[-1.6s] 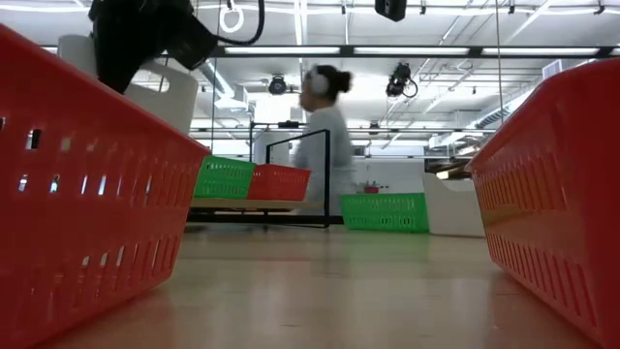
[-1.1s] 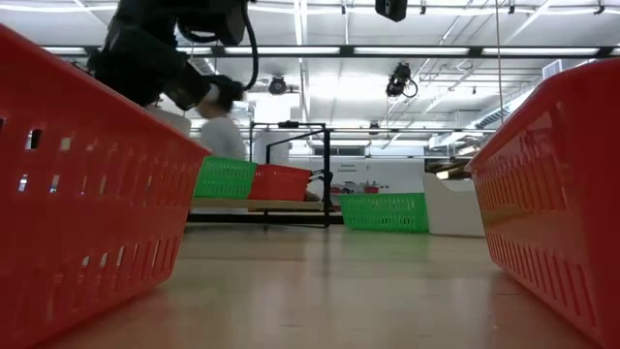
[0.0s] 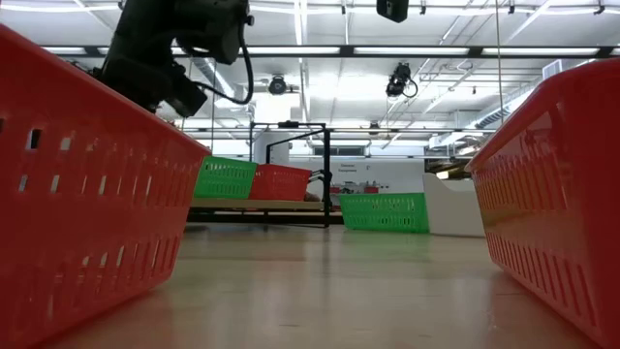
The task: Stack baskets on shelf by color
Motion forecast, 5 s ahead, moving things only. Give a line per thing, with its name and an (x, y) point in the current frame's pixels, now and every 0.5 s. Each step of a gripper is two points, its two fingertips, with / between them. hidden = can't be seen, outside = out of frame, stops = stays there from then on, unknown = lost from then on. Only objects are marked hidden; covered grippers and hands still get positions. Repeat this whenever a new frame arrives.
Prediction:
robot's left gripper: (102, 161)/(104, 162) (84, 147)/(82, 149) (89, 150)/(90, 151) (110, 157)/(113, 157) (138, 121)/(141, 120) (207, 38)/(210, 29) outside outside outside outside outside
robot's right gripper: outside outside outside outside outside outside (446, 39)/(450, 63) (449, 32)/(458, 68) (560, 17)/(549, 84) outside/(596, 153) (578, 156)/(542, 177)

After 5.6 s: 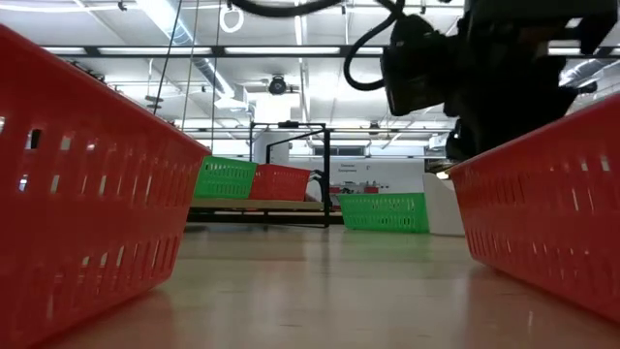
red plastic basket: (544, 207) (424, 184) (303, 98) (265, 64) (272, 67) (278, 76) (287, 88) (296, 101) (282, 84) (278, 80) (266, 82)
robot's left gripper: outside outside outside outside (229, 17)/(234, 14) (216, 49)/(242, 39) (215, 56)/(251, 45) (229, 41)/(267, 25) (226, 83)/(262, 79) (246, 89)/(251, 89) (247, 92)/(250, 92)
robot's right gripper: (498, 220)/(488, 229) (417, 213)/(420, 216) (316, 185)/(319, 187) (299, 106)/(299, 106) (307, 113)/(308, 114) (311, 119)/(312, 120) (310, 118)/(310, 119) (328, 138)/(329, 139) (312, 122)/(312, 123) (311, 120)/(314, 124) (305, 112)/(319, 131)

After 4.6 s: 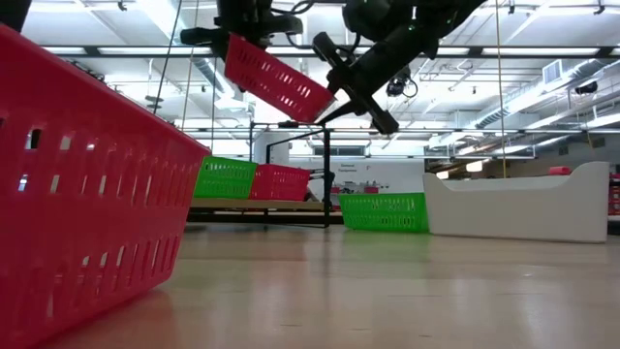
red plastic basket: (278, 80) (263, 82) (248, 92) (259, 97) (270, 105) (271, 119) (271, 133) (270, 146) (268, 159) (272, 170) (275, 177)
robot's left gripper: (247, 90)/(252, 89) (242, 92)/(245, 92) (221, 99)/(222, 99) (245, 108)/(245, 108) (260, 121)/(260, 121) (262, 138)/(262, 138) (255, 141)/(255, 141) (256, 153)/(256, 153) (245, 168)/(246, 168) (249, 170)/(255, 169) (245, 169)/(253, 169)
robot's right gripper: (311, 120)/(317, 126) (304, 111)/(321, 133) (304, 102)/(324, 130) (327, 59)/(345, 87) (345, 19)/(359, 51) outside/(365, 23) outside/(365, 19) outside/(365, 19) outside/(365, 19) stops

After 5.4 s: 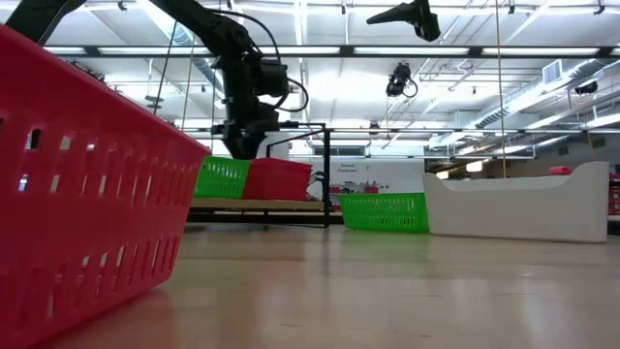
green plastic basket: (386, 212) (386, 212) (386, 212) (386, 212) (386, 212) (386, 212) (386, 212) (384, 211) (372, 192) (348, 150) (324, 108)
white plastic bin: (516, 206) (516, 206) (516, 206) (516, 206) (516, 206) (516, 206) (516, 206) (516, 206) (519, 206) (524, 206) (530, 206)
robot's left gripper: (245, 168)/(253, 169) (255, 166)/(263, 167) (260, 166)/(268, 167) (249, 119)/(256, 117) (312, 73)/(315, 69) (355, 116)/(354, 119) (370, 159)/(366, 165) (371, 186)/(368, 195) (372, 206)/(368, 214) (384, 175)/(383, 176) (358, 97)/(358, 97)
robot's right gripper: outside/(366, 23) outside/(366, 24) outside/(366, 24) outside/(365, 17) outside outside outside outside outside outside outside

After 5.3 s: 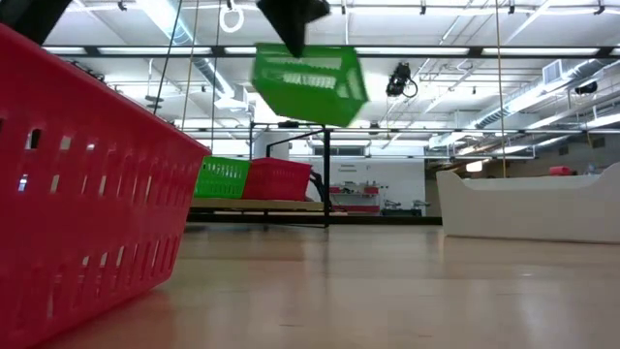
green plastic basket: (310, 83) (276, 33) (253, 63) (232, 112) (211, 161) (215, 166) (219, 171) stops
robot's left gripper: (298, 58)/(297, 58) outside (176, 36)/(175, 36) (183, 95)/(181, 95) (178, 130)/(177, 130) (188, 136)/(178, 138) (234, 89)/(229, 89) (226, 135)/(235, 131) (220, 174)/(235, 175) (212, 177)/(216, 178) (204, 178)/(204, 178)

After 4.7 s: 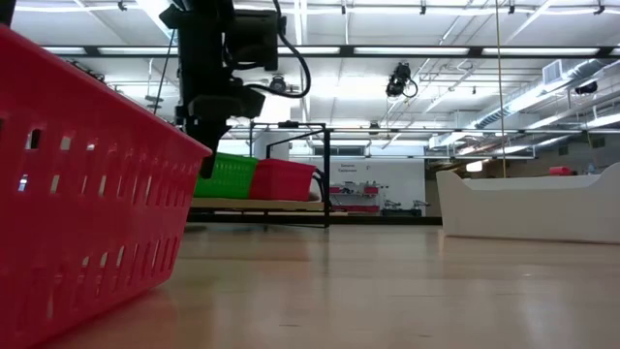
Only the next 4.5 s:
robot's left gripper: (207, 177)/(209, 178) (205, 177)/(206, 178) (212, 177)/(214, 177) (202, 176)/(204, 177) (201, 177)/(203, 177) (198, 169)/(202, 170) (241, 92)/(246, 85) outside outside (301, 14)/outside
robot's right gripper: outside outside outside outside outside outside outside outside (506, 44)/(511, 71) (550, 103)/(582, 112)

